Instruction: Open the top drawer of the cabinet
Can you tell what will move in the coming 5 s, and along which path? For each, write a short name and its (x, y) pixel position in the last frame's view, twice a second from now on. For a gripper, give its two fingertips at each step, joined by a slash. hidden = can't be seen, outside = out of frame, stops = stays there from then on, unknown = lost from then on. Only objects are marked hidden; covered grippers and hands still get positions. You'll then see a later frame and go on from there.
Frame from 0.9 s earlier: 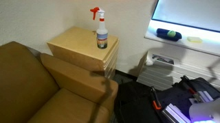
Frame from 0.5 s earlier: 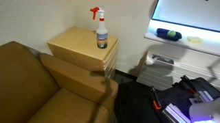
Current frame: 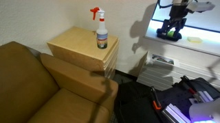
wooden top drawer: (111, 53) (111, 53) (111, 53) (111, 53) (111, 53) (111, 53) (111, 53) (111, 53) (111, 53) (112, 54) (117, 55)
gripper: (173, 37)/(164, 39) (159, 37)/(150, 40) (147, 47)/(137, 47) (136, 56)/(126, 52) (134, 55)/(125, 52) (126, 50)/(118, 45) (125, 52)/(117, 46) (120, 56)/(113, 50) (118, 56)/(112, 50) (122, 54)/(115, 49) (135, 55)/(128, 50)

